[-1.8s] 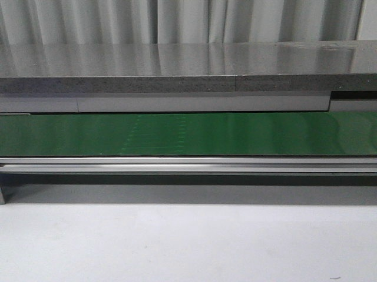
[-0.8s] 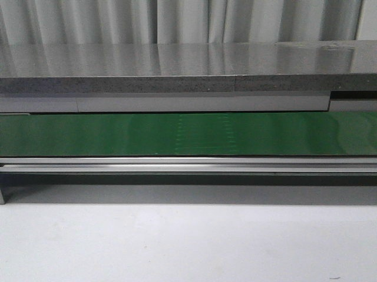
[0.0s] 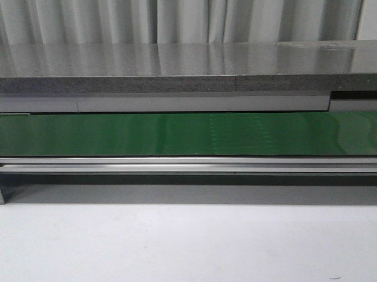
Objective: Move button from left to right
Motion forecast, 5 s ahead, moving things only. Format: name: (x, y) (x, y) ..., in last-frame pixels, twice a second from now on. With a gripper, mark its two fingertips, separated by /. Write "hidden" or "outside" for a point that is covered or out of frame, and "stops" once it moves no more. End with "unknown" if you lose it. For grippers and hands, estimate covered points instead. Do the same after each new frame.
black push button with yellow cap: hidden hidden hidden hidden hidden hidden hidden hidden hidden (1, 106) (7, 119)

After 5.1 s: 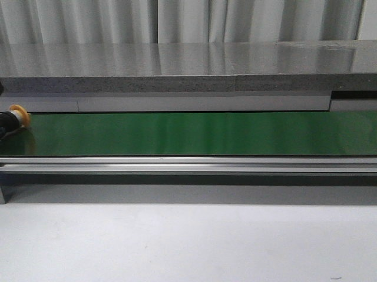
black push button with yellow cap: (8, 122) (25, 126) (51, 127) (78, 127) (105, 127) (132, 127) (160, 126) (187, 126) (214, 126) (242, 126) (270, 126)

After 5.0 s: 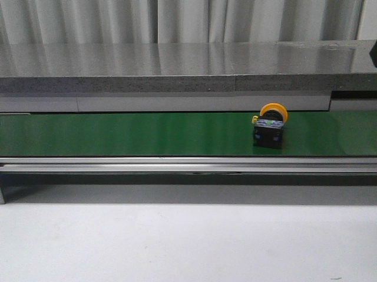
black push button with yellow cap: (270, 126) (297, 126) (326, 125) (337, 125) (368, 72) hidden hidden hidden hidden hidden hidden
robot's right gripper: outside (312, 81)/(361, 90) (307, 120)/(350, 120) (315, 130)/(340, 130) (356, 79)/outside outside outside outside outside outside outside

